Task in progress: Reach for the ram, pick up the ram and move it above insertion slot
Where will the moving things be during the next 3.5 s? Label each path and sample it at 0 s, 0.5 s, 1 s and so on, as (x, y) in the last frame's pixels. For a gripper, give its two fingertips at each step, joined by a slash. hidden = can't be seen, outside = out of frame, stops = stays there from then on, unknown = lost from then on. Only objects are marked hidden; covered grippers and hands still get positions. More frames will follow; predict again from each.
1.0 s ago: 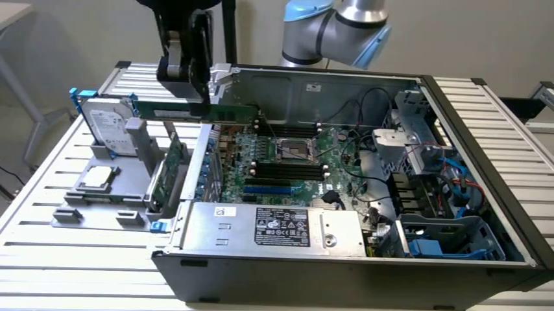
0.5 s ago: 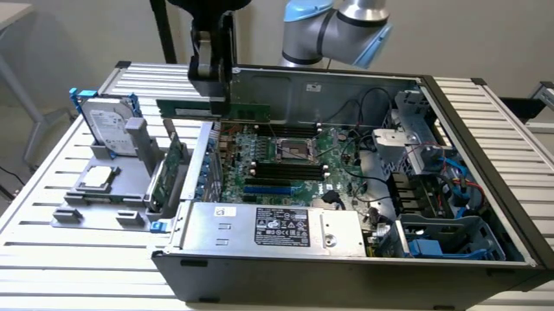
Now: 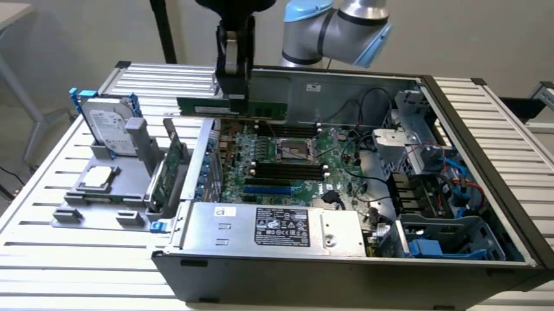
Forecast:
green RAM module: (232, 109) (246, 106) (261, 104) (271, 101) (281, 98) (291, 96) (298, 95) (303, 94)
gripper: (243, 108)/(242, 110) (257, 106)/(257, 108) (269, 103)/(269, 105) (280, 101)/(280, 102) (290, 98)/(290, 100) (299, 96)/(299, 97) (308, 95)/(309, 96) (313, 94)/(313, 95)

